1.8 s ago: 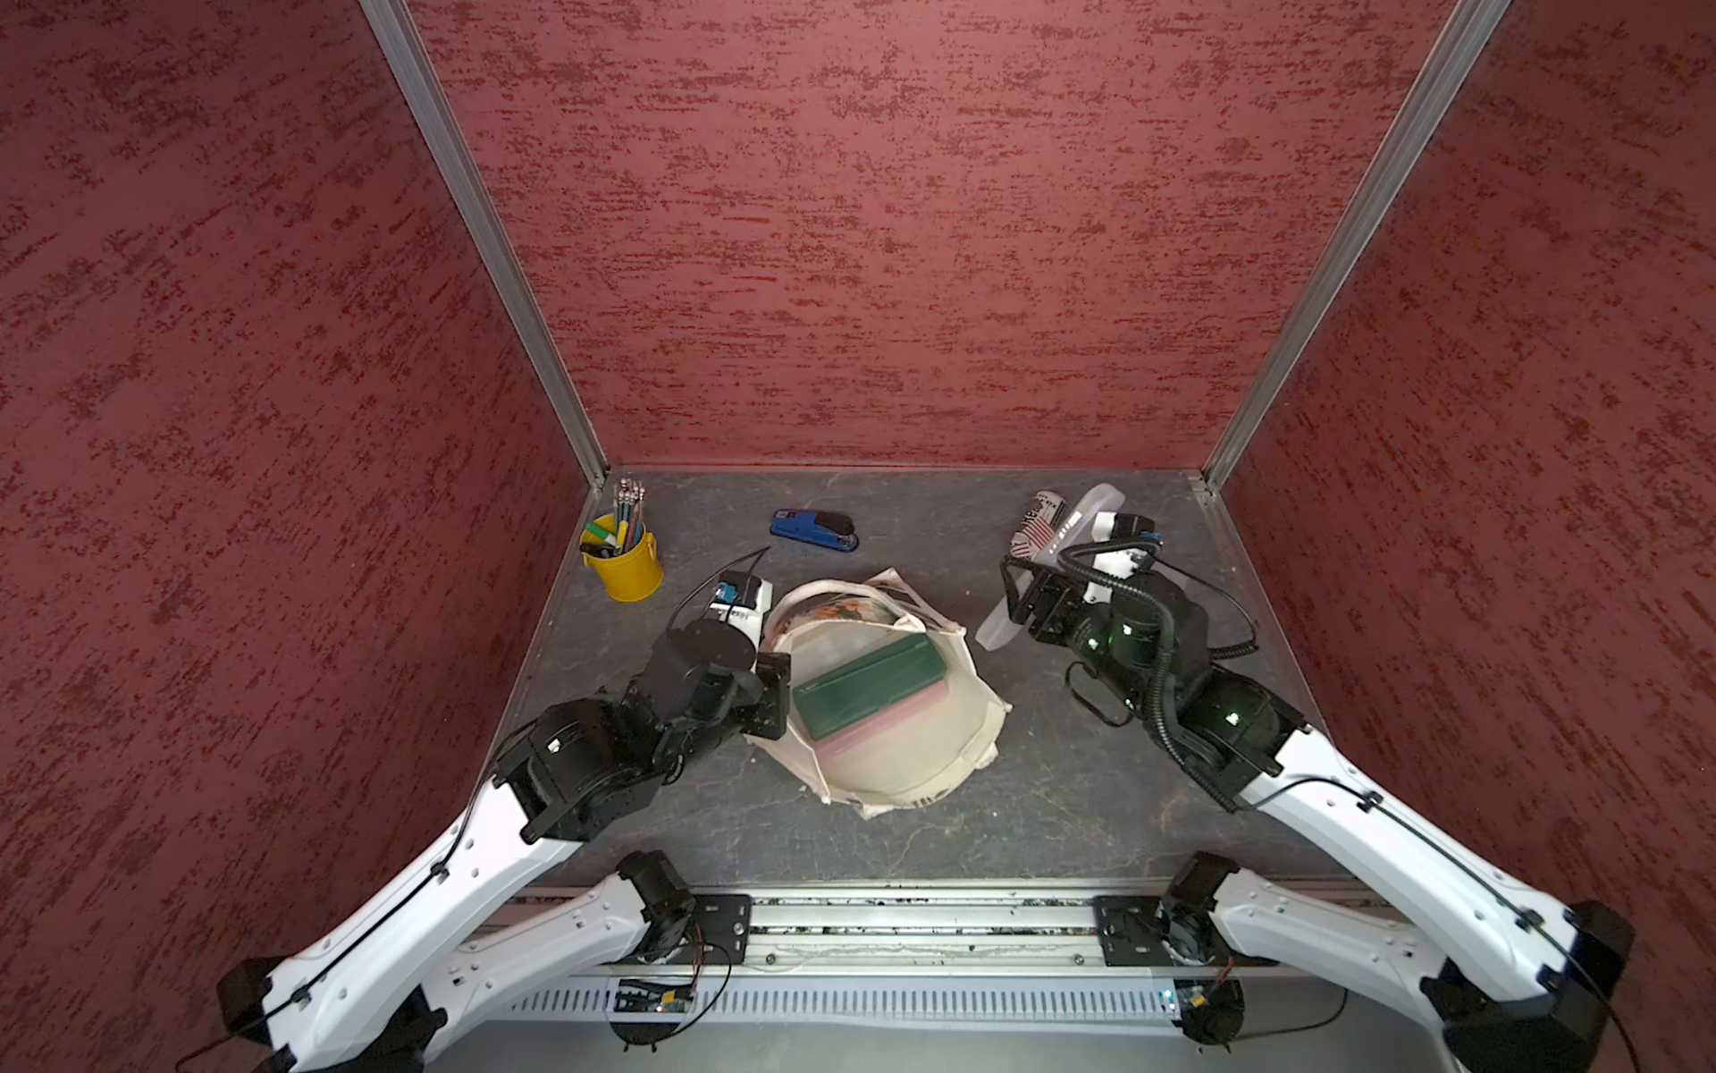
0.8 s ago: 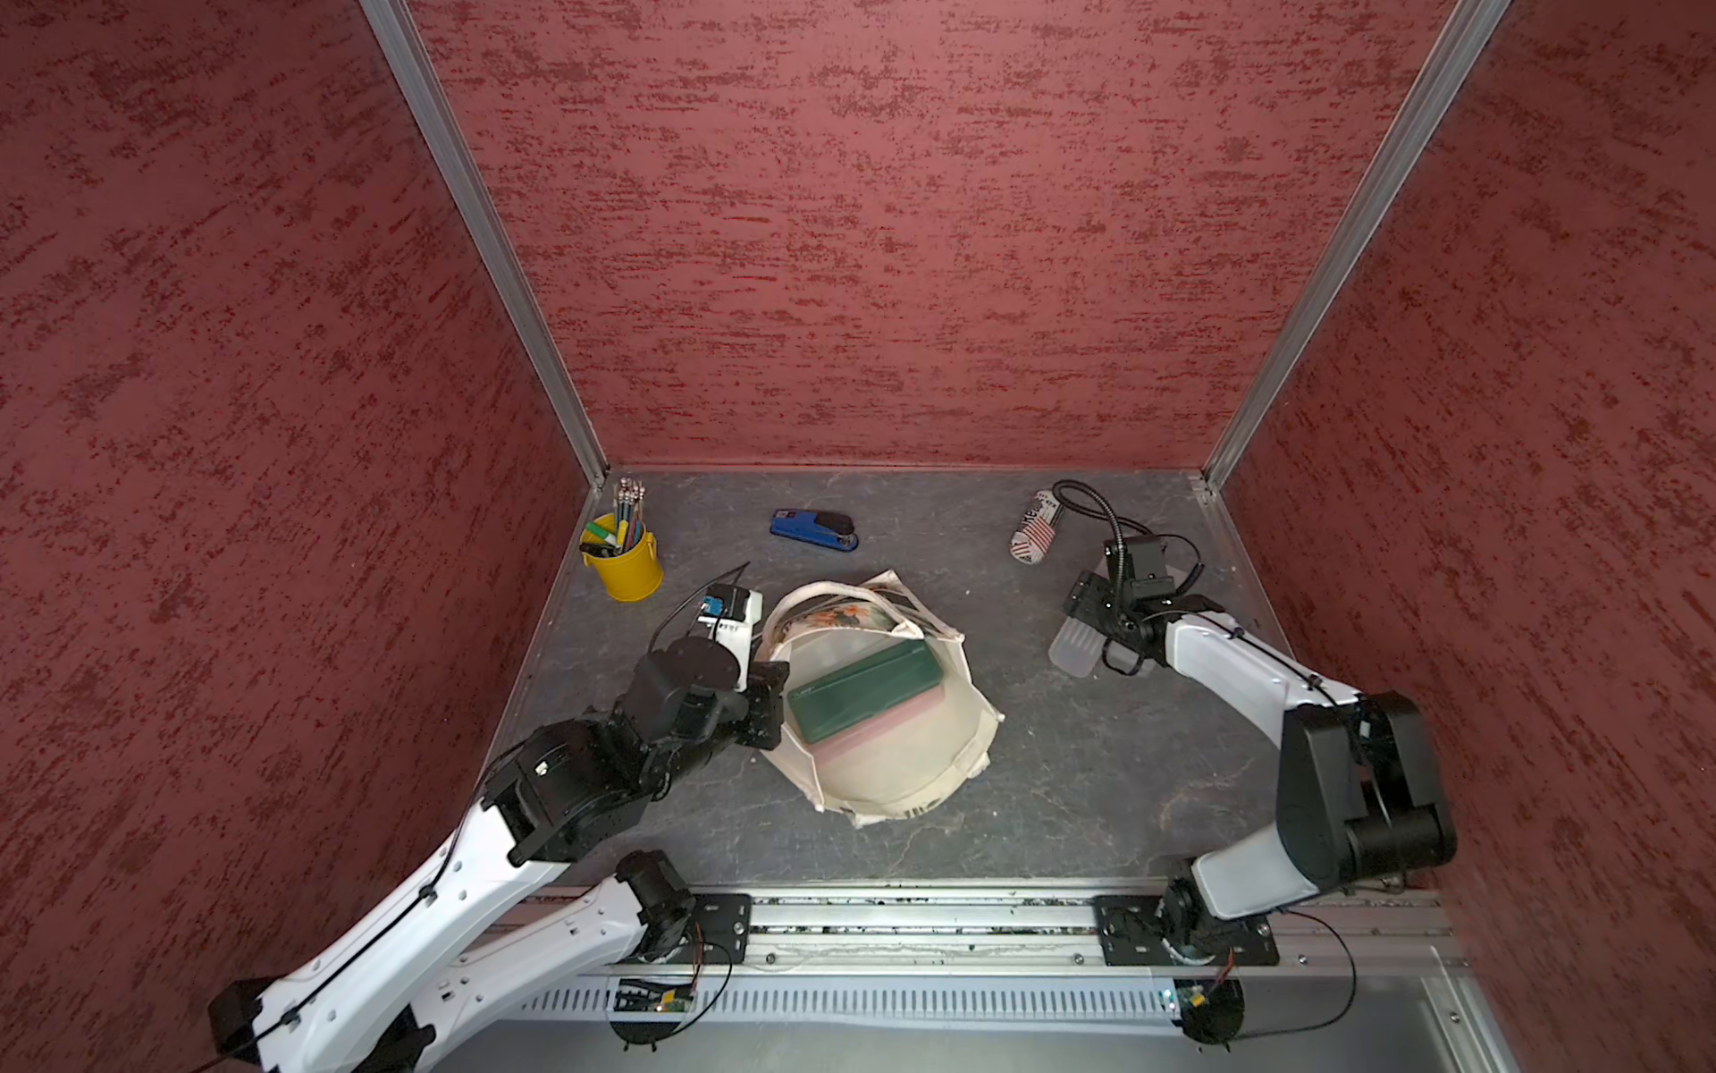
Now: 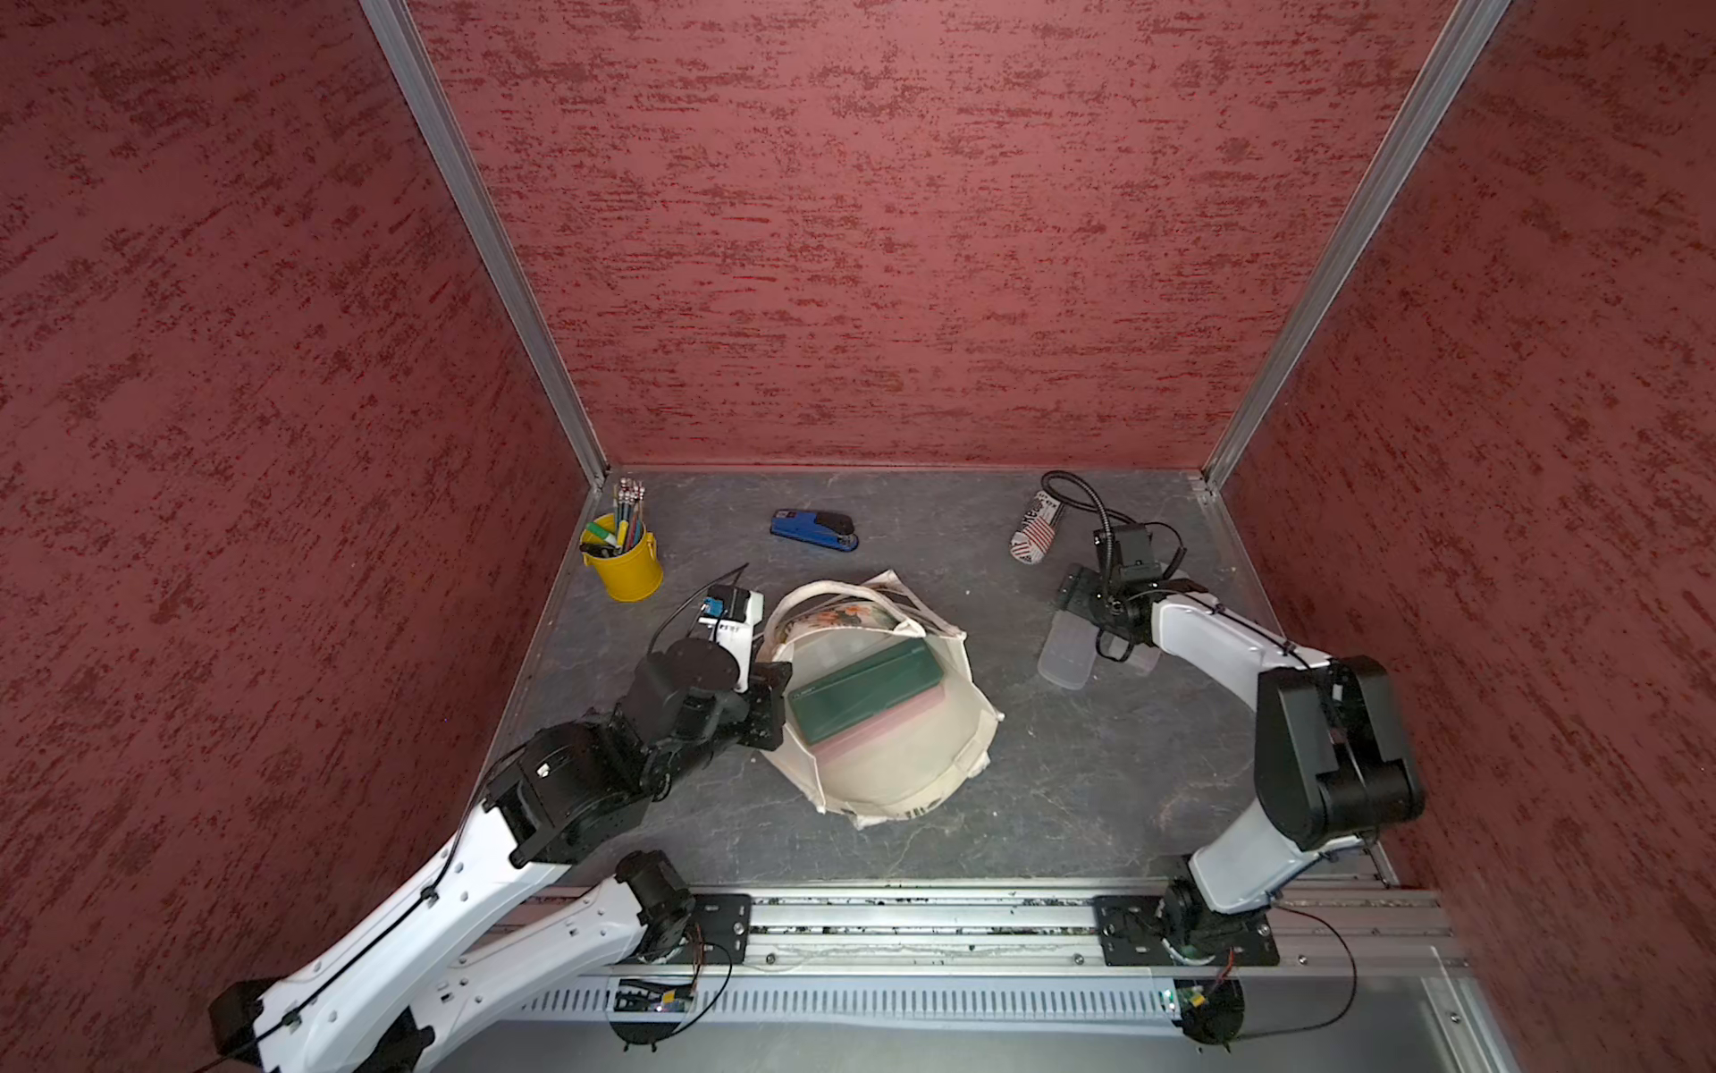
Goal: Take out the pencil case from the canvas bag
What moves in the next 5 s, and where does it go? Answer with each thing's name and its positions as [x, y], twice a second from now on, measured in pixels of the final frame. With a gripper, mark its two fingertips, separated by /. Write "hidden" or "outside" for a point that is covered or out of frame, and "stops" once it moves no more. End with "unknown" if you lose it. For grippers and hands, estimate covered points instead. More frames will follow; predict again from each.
canvas tote bag: [874, 700] [885, 694] [898, 689] [919, 684] [918, 673] [919, 658] [926, 647] [930, 646] [930, 650] [913, 645] [887, 640]
dark green pencil case: [866, 689] [875, 685] [886, 682] [907, 686] [924, 681] [934, 664] [941, 653] [943, 654] [940, 659] hidden [920, 676]
pink pencil case: [874, 711] [883, 706] [895, 704] [918, 707] [934, 700] [944, 683] [950, 670] hidden hidden hidden hidden
robot's left gripper: [787, 668]/[789, 669] [807, 669]/[810, 670] [827, 676]/[830, 676] [851, 682]/[853, 683] [893, 694]/[896, 695] [898, 664]/[901, 665] [902, 650]/[904, 651] [912, 660]/[914, 661] [913, 673]/[915, 674] [917, 683]/[919, 684] [904, 690]/[906, 691]
robot's right gripper: [1067, 590]/[1116, 613] [1063, 595]/[1114, 626] [1058, 593]/[1106, 624] [1048, 603]/[1089, 634] [1059, 590]/[1083, 613] [1033, 620]/[1042, 640] [948, 728]/[967, 736] [932, 717]/[962, 733] [945, 676]/[971, 701] [936, 631]/[963, 664] [900, 635]/[933, 665]

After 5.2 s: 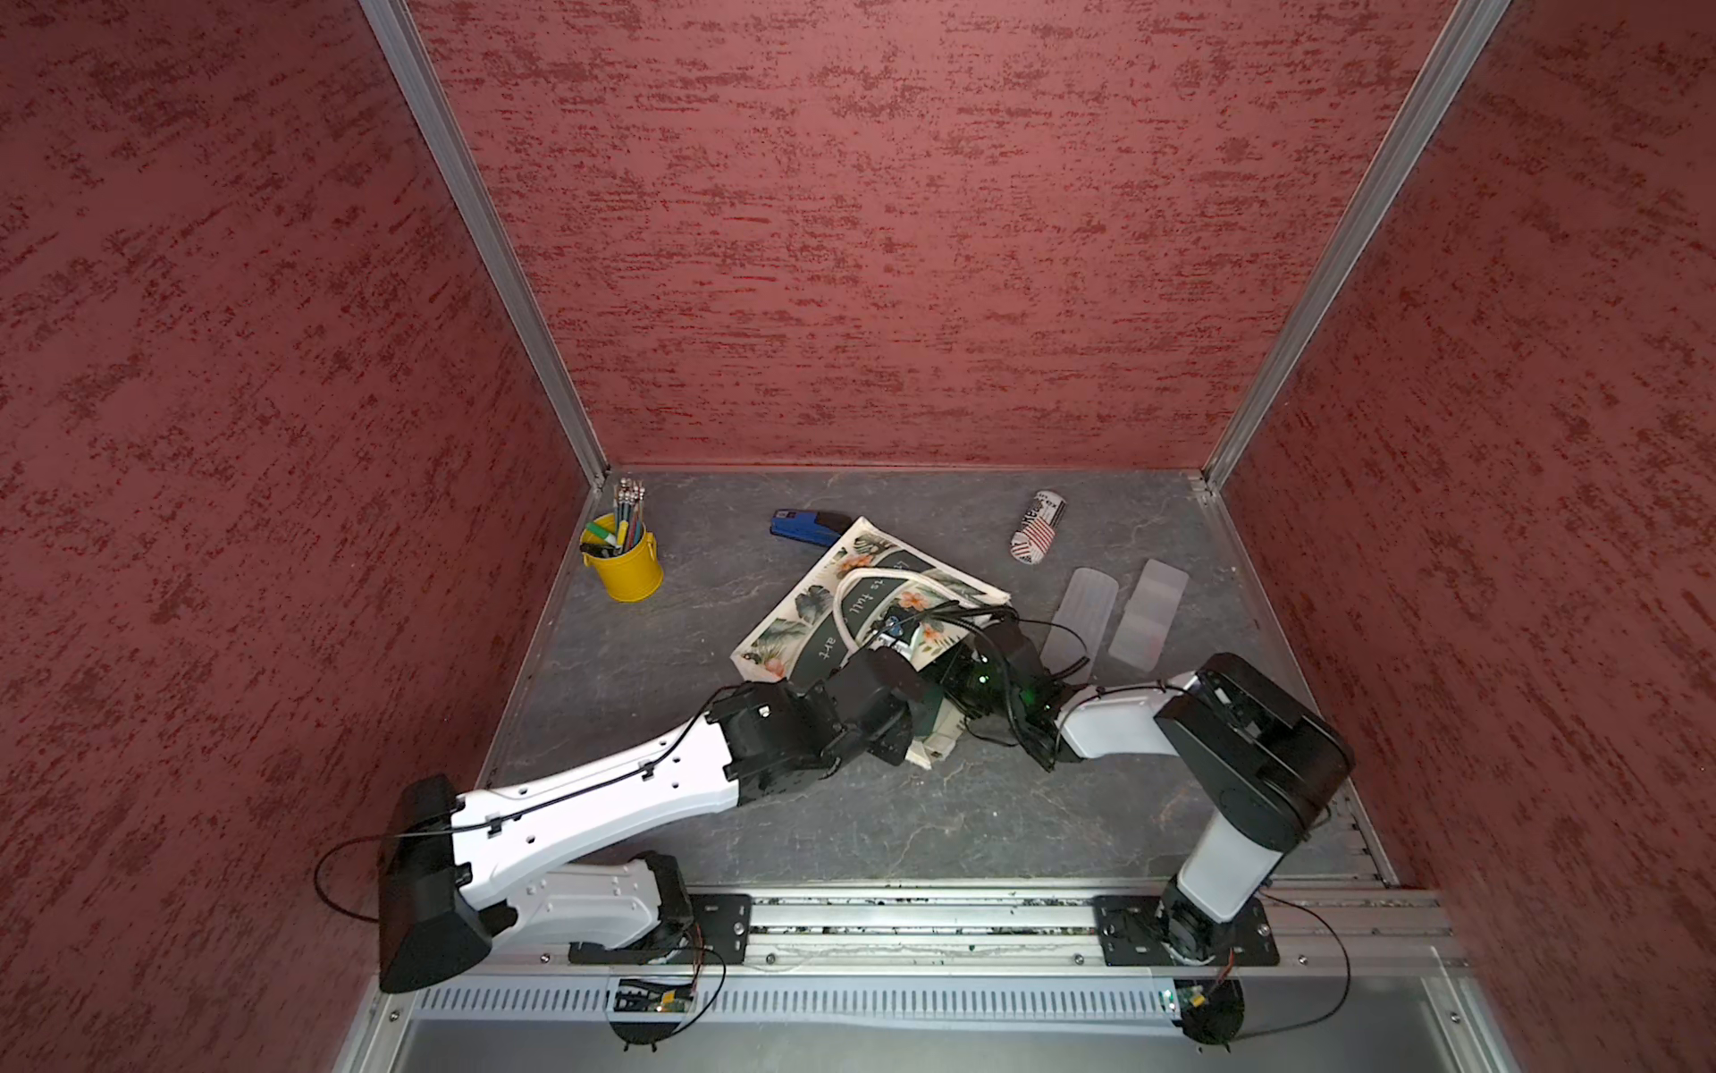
robot's right gripper: [908, 647]/[938, 676] [922, 663]/[944, 687] [908, 662]/[921, 684] [926, 676]/[934, 695] [931, 682]/[940, 703] [911, 659]/[917, 678] [913, 660]/[916, 668] [936, 683]/[940, 690] [934, 680]/[940, 696] [911, 665]/[917, 686] [927, 668]/[930, 676]

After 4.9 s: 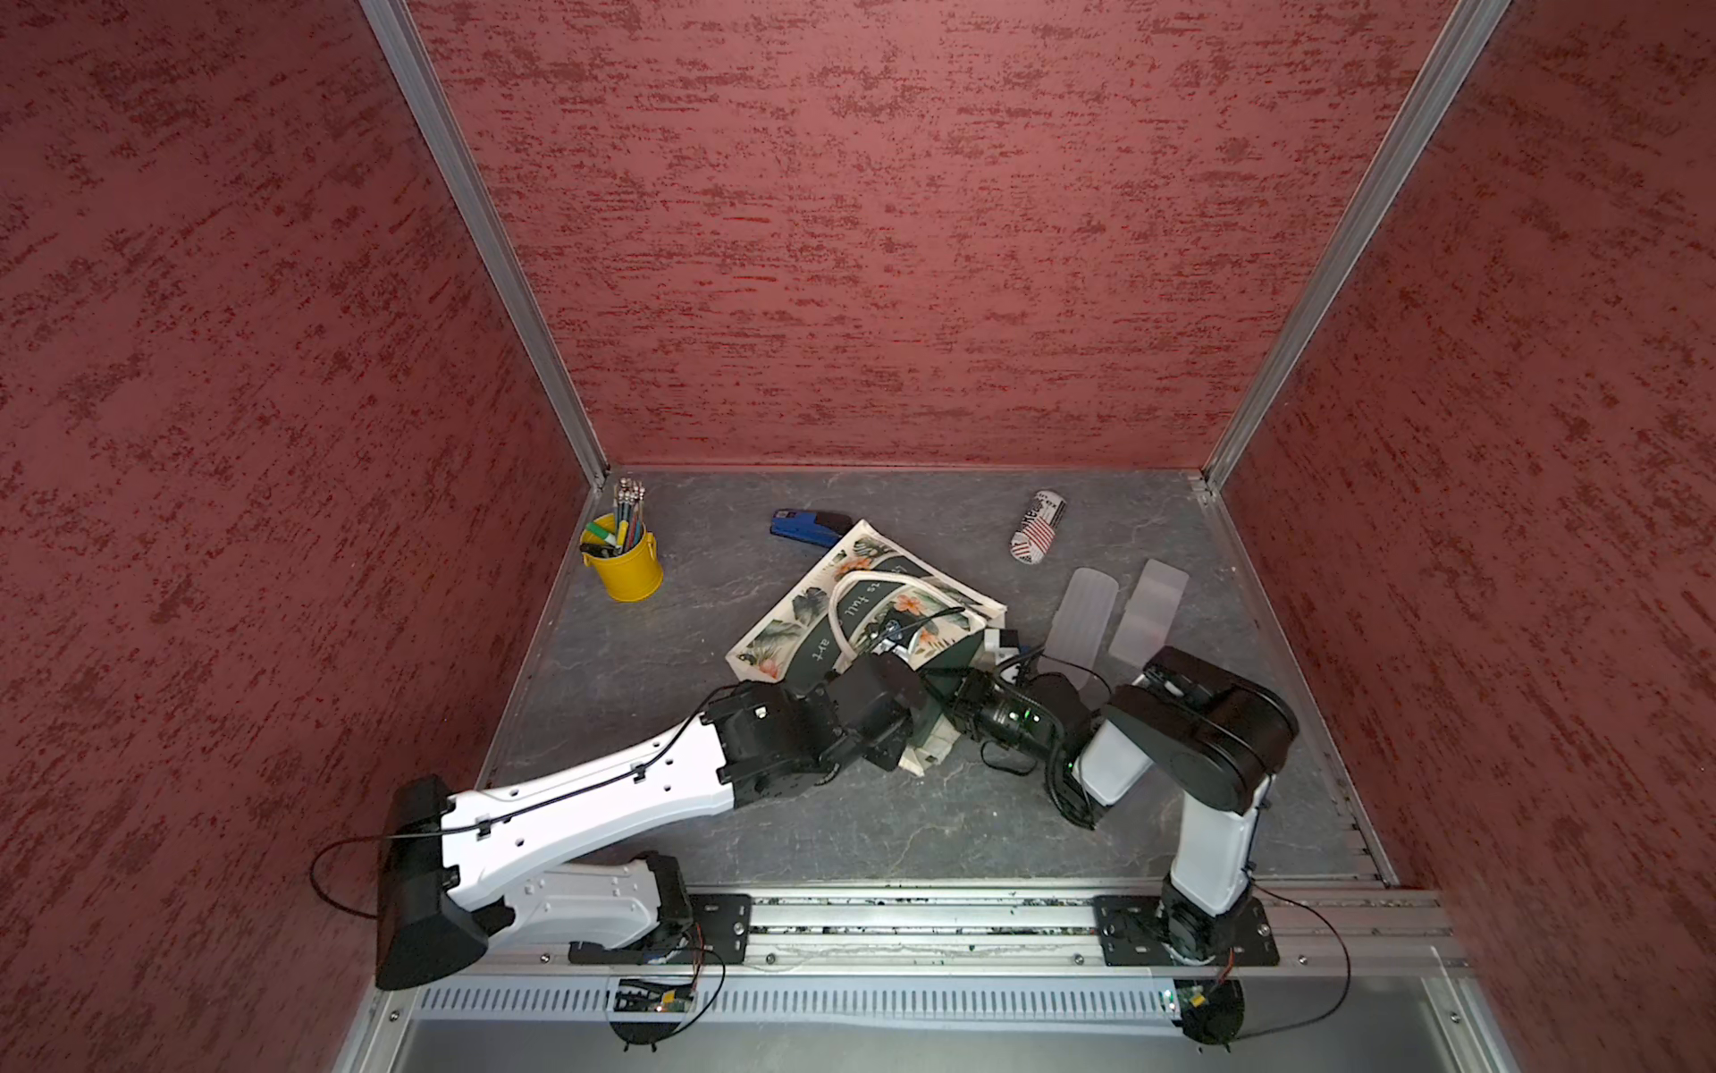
canvas tote bag: [871, 641] [866, 638] [855, 638] [834, 668] [821, 663] [823, 663] [831, 663] [836, 661] [847, 654] [859, 650] [870, 646]
dark green pencil case: [941, 679] [973, 668] [1000, 671] [987, 708] [994, 668] [987, 614] stops
pink pencil case: hidden hidden [888, 660] [850, 695] [840, 687] [845, 687] [852, 685] [860, 680] [871, 675] [883, 670] [894, 665]
robot's left gripper: [893, 698]/[895, 699] [888, 683]/[891, 684] [841, 652]/[844, 653] [780, 679]/[782, 679] [779, 686]/[782, 687] [791, 689]/[793, 689] [805, 691]/[808, 692] [816, 690]/[819, 691] [842, 689]/[845, 689] [862, 682]/[864, 682] [878, 677]/[880, 678]
robot's right gripper: [921, 669]/[924, 678] [959, 665]/[964, 671] [987, 665]/[998, 671] [1013, 637]/[1024, 645] [1002, 611]/[1012, 618] [1002, 553]/[1012, 562] [1014, 533]/[1056, 559] [1038, 552]/[1080, 576] [1041, 592]/[1074, 609] [1016, 631]/[1041, 636] [978, 684]/[1000, 675]

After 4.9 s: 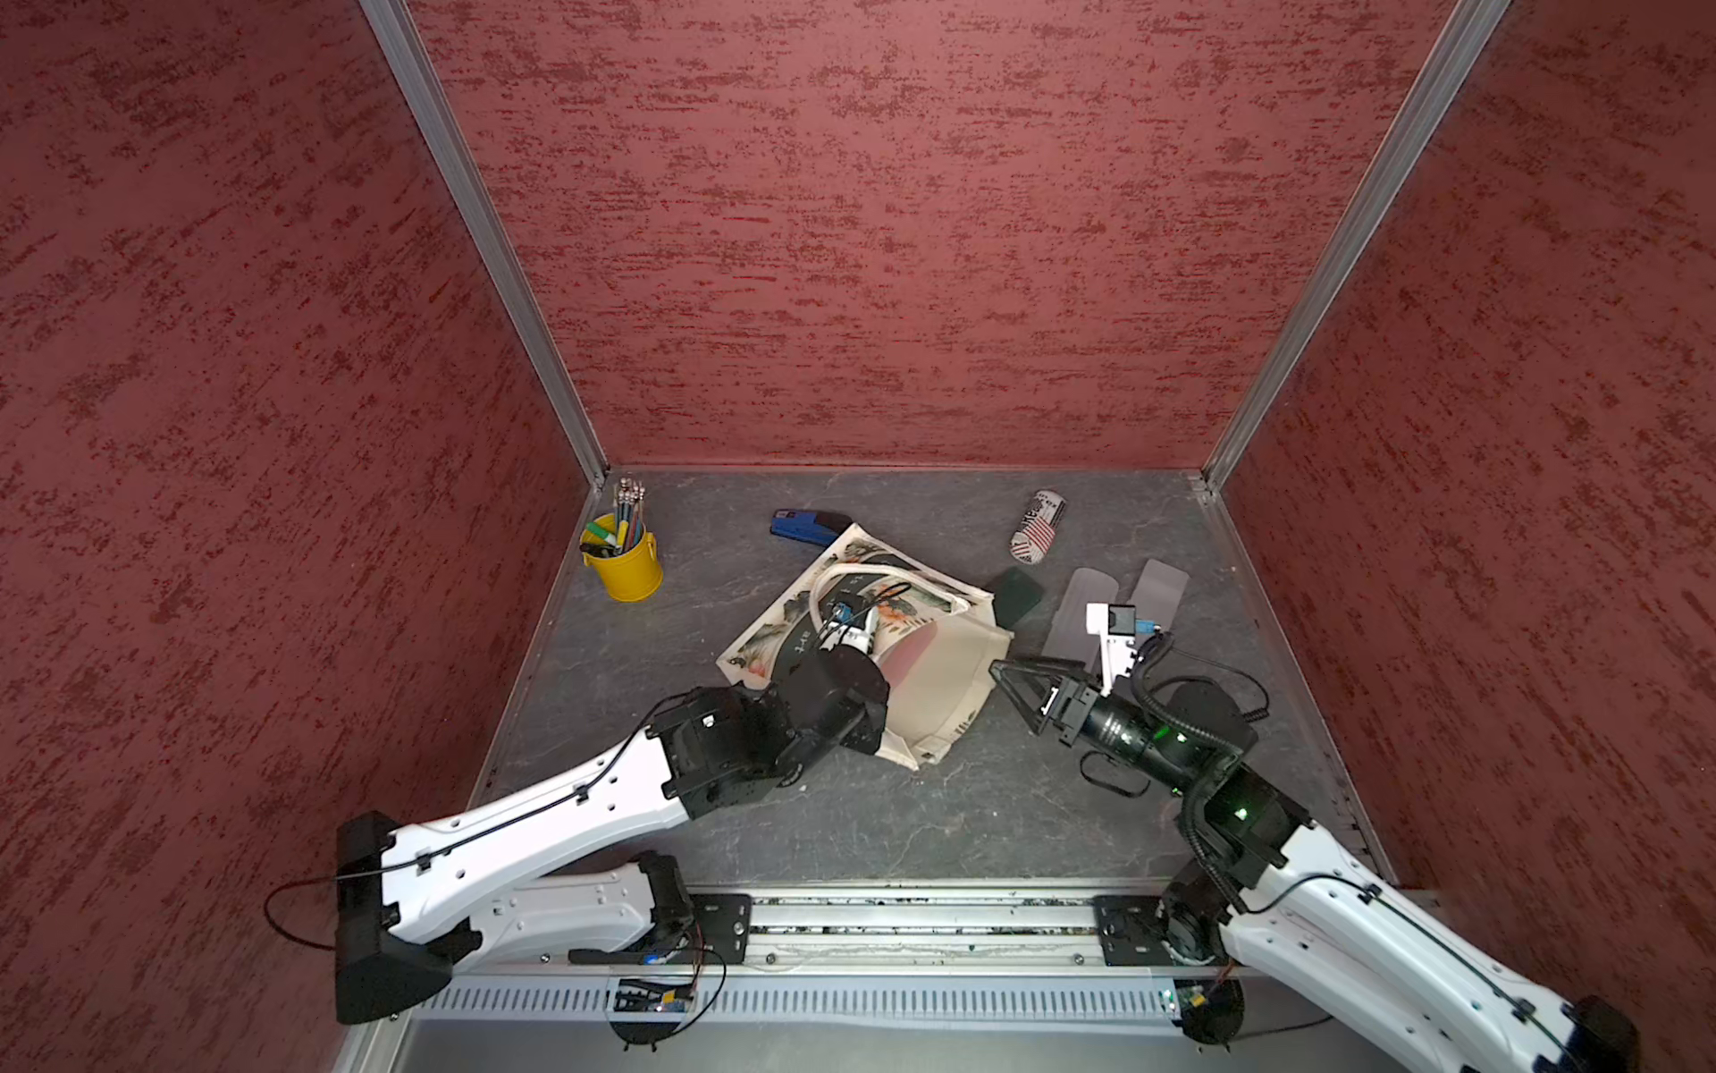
canvas tote bag: [869, 646] [874, 646] [879, 646] [882, 653] [885, 665] stops
pink pencil case: [893, 665] [897, 665] [901, 665] [902, 671] [904, 676] hidden hidden hidden hidden [932, 712] [940, 716]
robot's left gripper: [873, 678]/[875, 679] [884, 680]/[886, 681] [889, 686]/[891, 687] [892, 696]/[894, 697] [890, 713]/[893, 714] [894, 734]/[896, 735] [900, 748]/[903, 750] [901, 744]/[903, 745] [893, 733]/[895, 734] [876, 715]/[878, 716] [881, 717]/[883, 718]
robot's right gripper: [991, 668]/[1010, 660] [931, 728]/[965, 716] [909, 735]/[952, 726] [878, 734]/[926, 724] [874, 706]/[923, 706] [893, 682]/[924, 705] [917, 687]/[924, 707] [907, 683]/[913, 697] [914, 672]/[919, 678] [958, 700]/[967, 705] [956, 709]/[977, 720]

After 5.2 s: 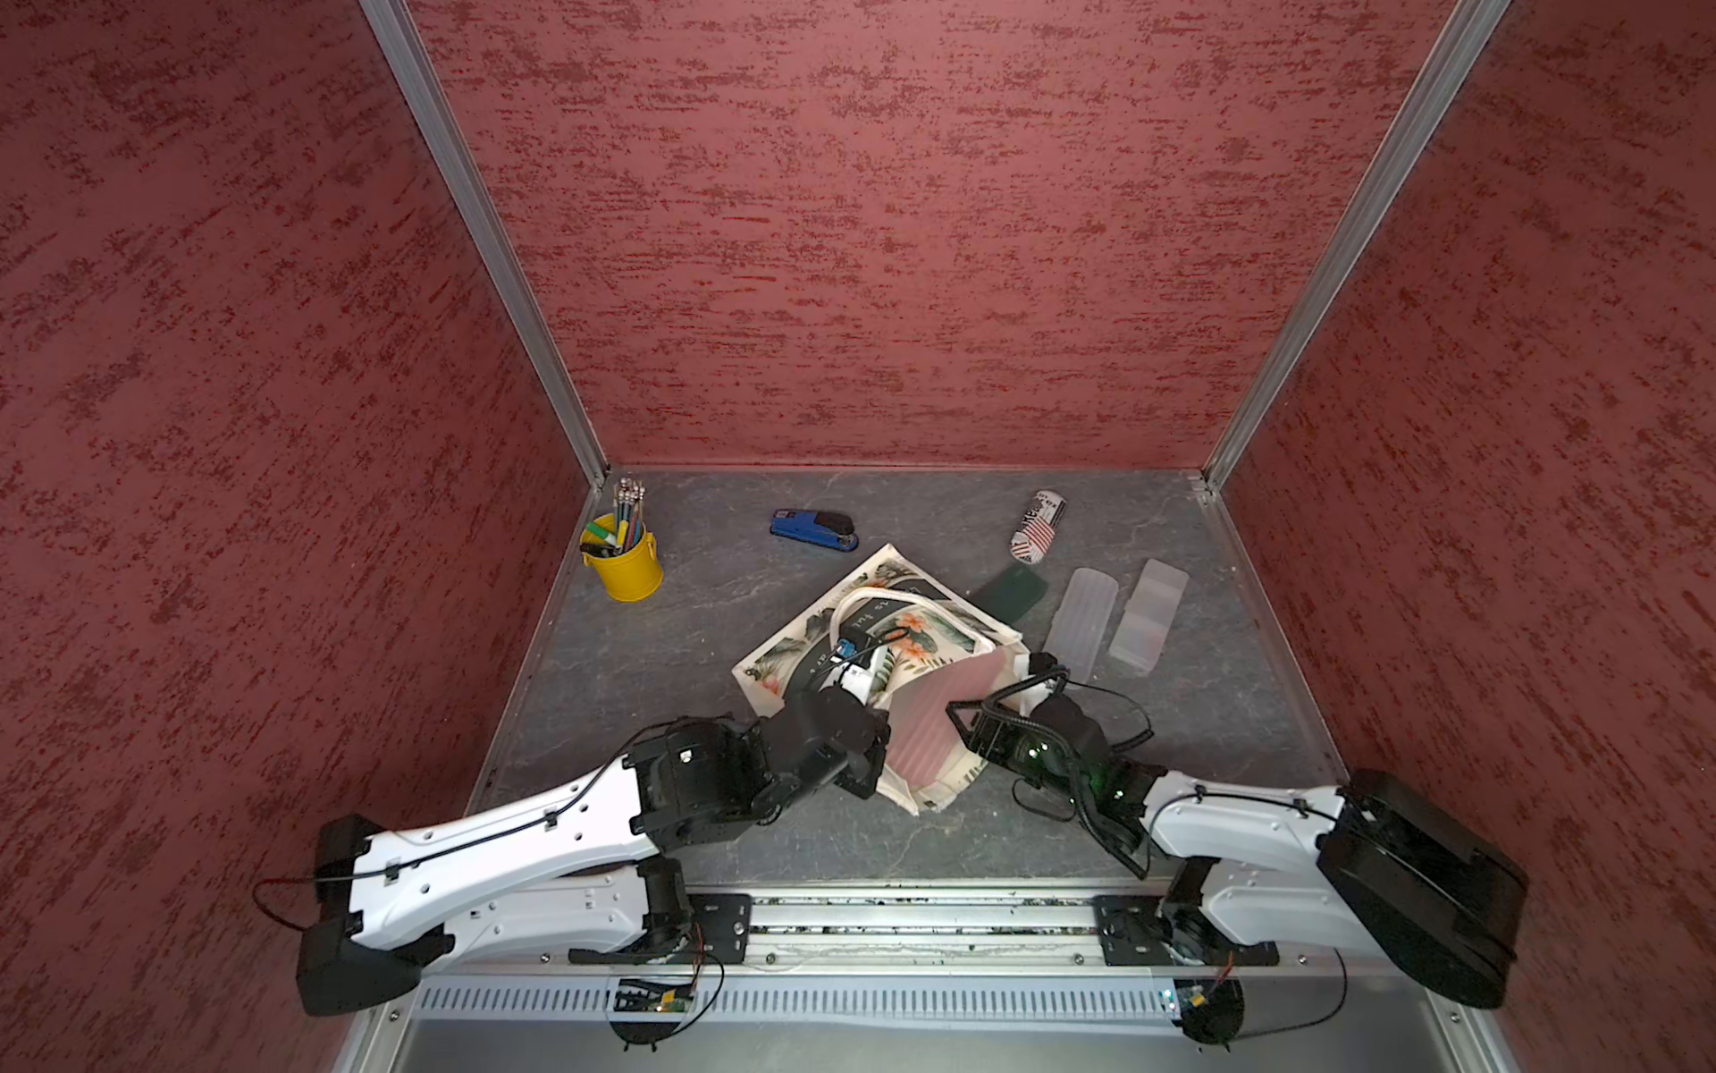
pink pencil case: [941, 716] [933, 714] [909, 725] [916, 720] [929, 718] [926, 719] [912, 721] [904, 724] [920, 694] [940, 665] [961, 642]
robot's left gripper: [883, 717]/[886, 718] [882, 718]/[884, 720] [849, 711]/[852, 712] [852, 714]/[854, 715] [854, 713]/[857, 714] [856, 715]/[858, 716] [855, 714]/[858, 716] [857, 715]/[860, 716] [872, 687]/[875, 688] [855, 621]/[857, 622] [798, 630]/[801, 630]
robot's right gripper: [949, 706]/[970, 717] [929, 697]/[942, 704] [932, 683]/[939, 683] [910, 686]/[933, 688] [932, 694]/[974, 699] [922, 720]/[966, 722] [903, 731]/[924, 728] [909, 733]/[912, 733] [929, 717]/[932, 716] [954, 705]/[959, 704] [978, 697]/[984, 696]

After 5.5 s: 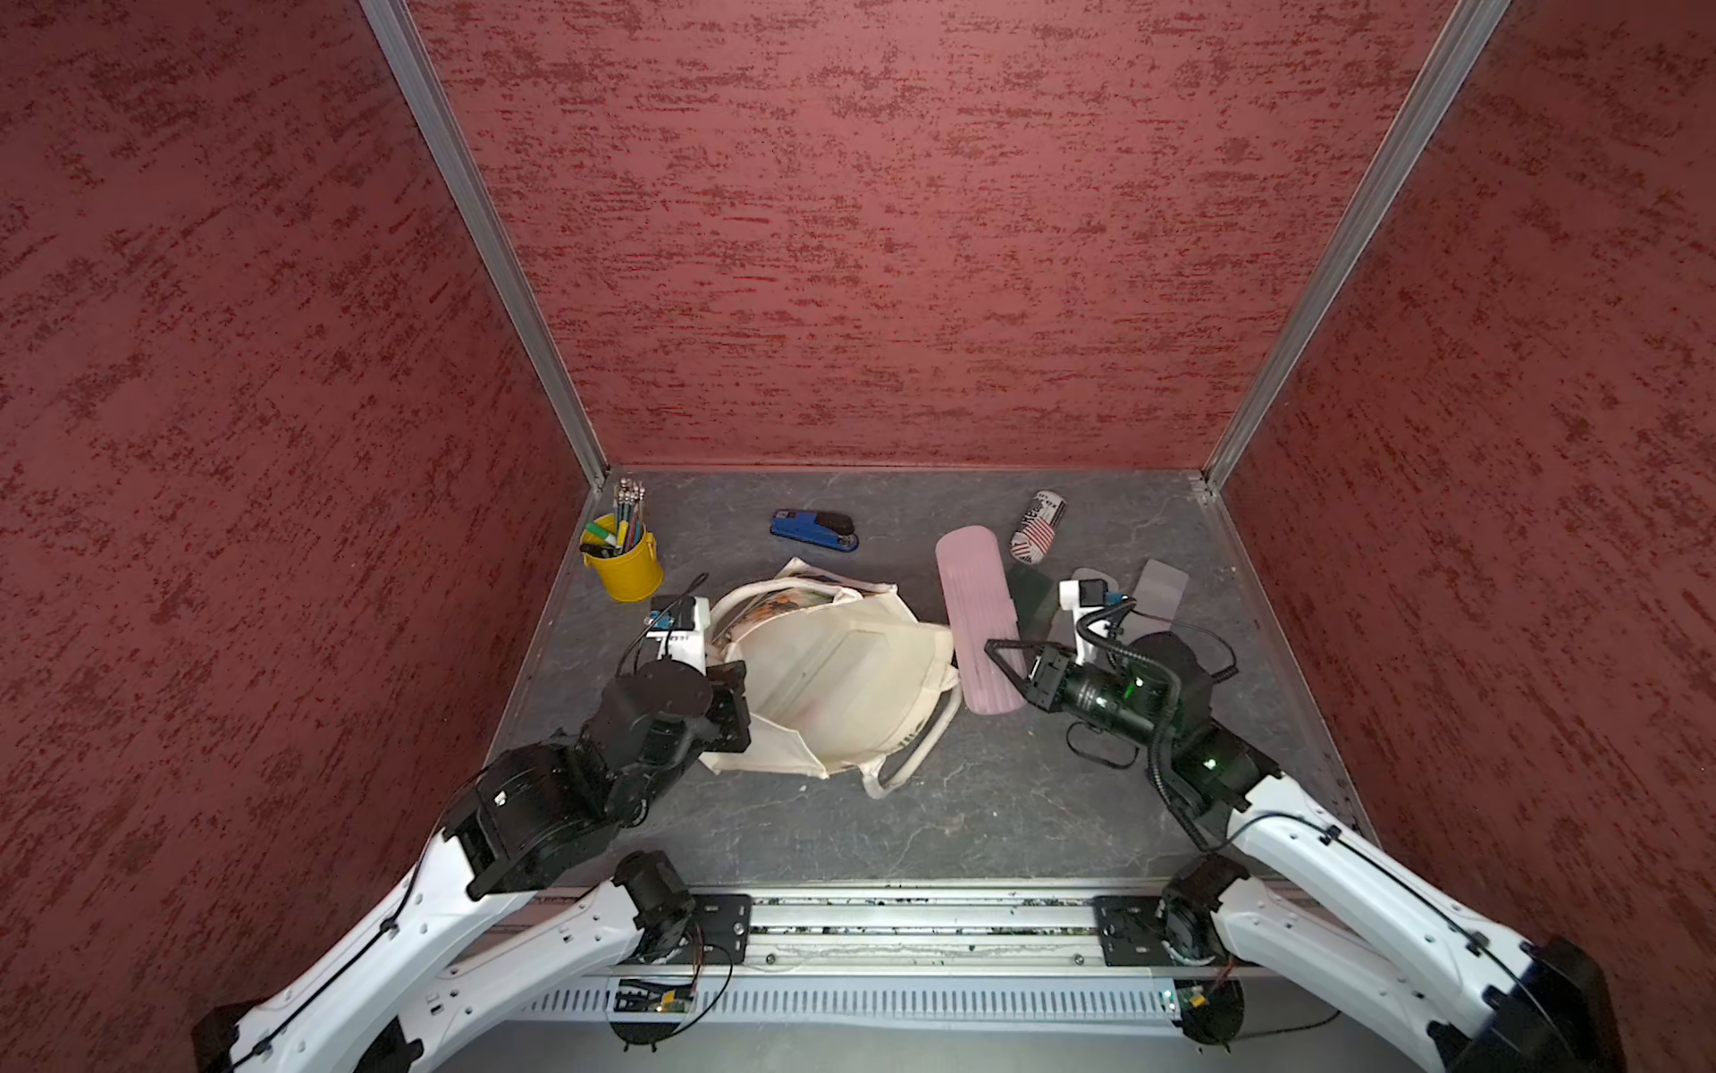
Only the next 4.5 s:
pink pencil case: [981, 620] [972, 582] [947, 538] [938, 538] stops
robot's left gripper: [742, 667]/[745, 667] [726, 683]/[728, 683] [741, 688]/[743, 688] [754, 685]/[757, 686] [763, 683]/[766, 684] [771, 685]/[773, 685] [783, 688]/[785, 689] [797, 694]/[800, 694] [819, 698]/[821, 699] [824, 700]/[827, 701]
robot's right gripper: [987, 645]/[993, 646] [978, 600]/[985, 603] [950, 541]/[956, 546] [946, 546]/[952, 553] [943, 529]/[973, 562] [971, 534]/[997, 561] [955, 624]/[975, 621] [888, 741]/[920, 726] [877, 758]/[914, 742] [873, 765]/[916, 749]

